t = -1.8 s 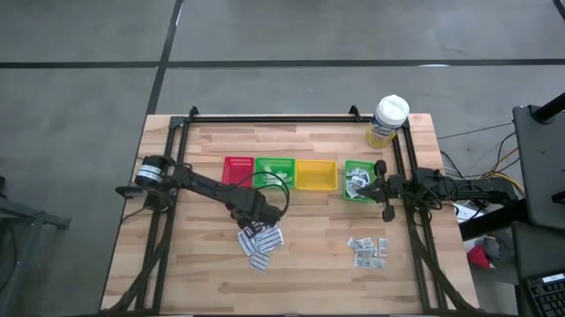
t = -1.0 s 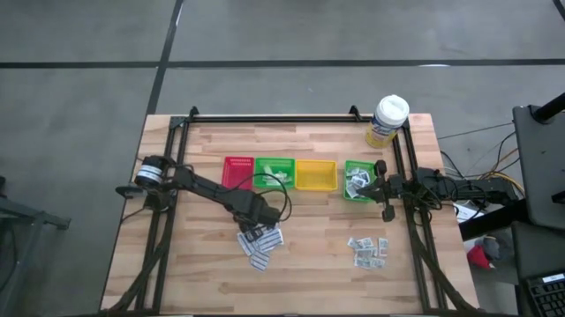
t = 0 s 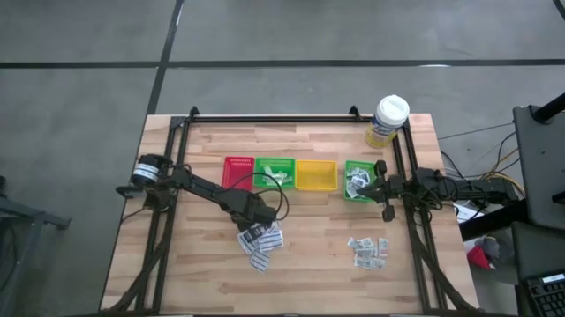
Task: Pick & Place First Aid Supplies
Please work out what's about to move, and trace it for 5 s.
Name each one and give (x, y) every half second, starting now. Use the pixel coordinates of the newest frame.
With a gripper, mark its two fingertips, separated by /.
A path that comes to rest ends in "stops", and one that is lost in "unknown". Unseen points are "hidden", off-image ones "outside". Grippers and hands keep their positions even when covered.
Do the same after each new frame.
blue-striped white packet: (263, 226) (263, 225) (264, 223) (265, 221) (271, 211) (263, 187) (250, 175) hidden hidden (242, 177) (242, 177)
robot's left gripper: (244, 218)/(246, 222) (246, 220)/(246, 220) (244, 215)/(244, 215) (236, 215)/(236, 215) (264, 211)/(264, 211) (260, 186)/(260, 186) (234, 177)/(234, 177) (233, 168)/(233, 168) (234, 173)/(234, 173) stops

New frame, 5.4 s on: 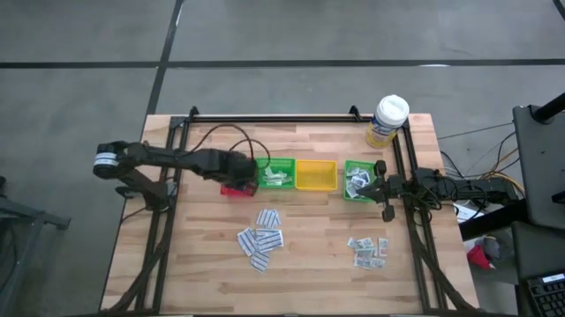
blue-striped white packet: (248, 242) (248, 242) (248, 242) (248, 242) hidden (250, 241) hidden hidden hidden (264, 232) (259, 214)
blue-striped white packet: (262, 243) (262, 243) (262, 243) (262, 243) (262, 243) (262, 243) (260, 242) (258, 241) (253, 241) (249, 241) (247, 241)
robot's left gripper: (239, 178)/(244, 181) (240, 209)/(244, 213) (241, 220)/(245, 225) (244, 223)/(246, 228) (247, 226)/(249, 232) (249, 225)/(251, 231) (249, 228)/(251, 233) (251, 231)/(251, 231) (252, 231)/(252, 231) (260, 235)/(260, 235) (268, 203)/(268, 203)

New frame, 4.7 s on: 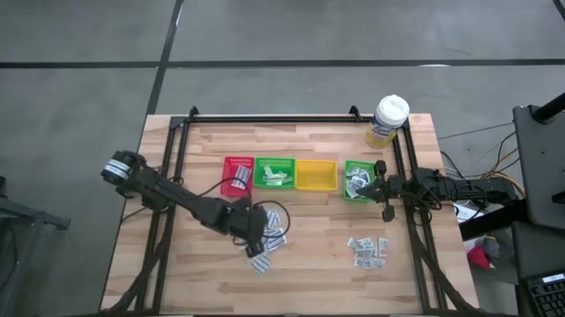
blue-striped white packet: (264, 232) (256, 202) (244, 183) hidden (239, 177) (240, 177) (239, 178) stops
robot's left gripper: (265, 229)/(265, 229) (259, 186)/(259, 186) (236, 166)/(236, 166) (236, 164)/(236, 164) (240, 159)/(240, 159) (243, 159)/(243, 159) (245, 163)/(245, 163) (247, 166)/(247, 166) (245, 170)/(245, 170) (246, 165)/(247, 169) (249, 163)/(252, 169)

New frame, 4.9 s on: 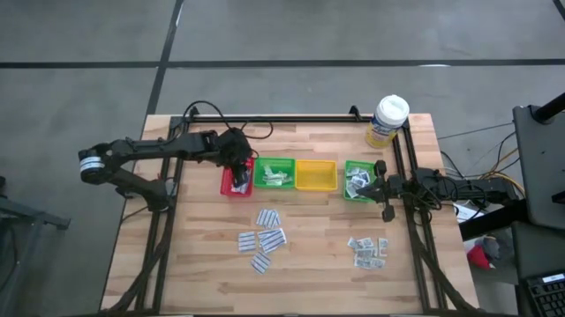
robot's left gripper: (248, 160)/(250, 166) (253, 188)/(256, 193) (241, 222)/(245, 226) (238, 225)/(243, 228) (240, 227)/(246, 230) (245, 220)/(251, 222) (241, 227)/(248, 230) (239, 233)/(246, 237) (239, 234)/(245, 238) (240, 234)/(246, 238) (241, 236)/(242, 236)

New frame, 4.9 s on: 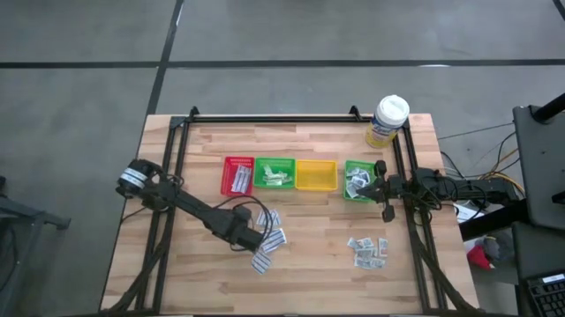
robot's left gripper: (241, 235)/(243, 237) (240, 229)/(241, 229) (259, 225)/(259, 225) (261, 185)/(261, 185) (244, 157)/(244, 157) (232, 153)/(232, 153) (235, 158)/(235, 158) (237, 165)/(237, 165) (239, 170)/(239, 170) stops

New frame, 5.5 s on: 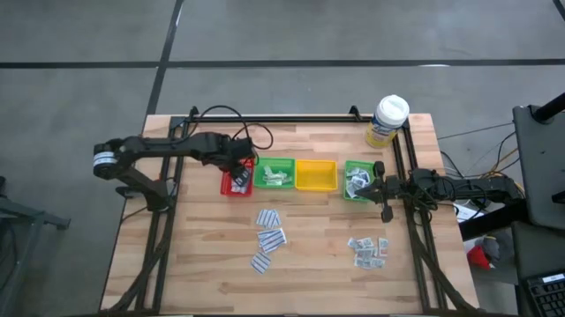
robot's left gripper: (233, 161)/(240, 167) (243, 185)/(249, 191) (248, 219)/(254, 226) (252, 240)/(258, 247) (255, 250)/(262, 256) (249, 248)/(257, 254) (237, 240)/(244, 245) (236, 239)/(242, 244) (240, 242)/(242, 243) (241, 242)/(241, 242) (251, 237)/(251, 237)

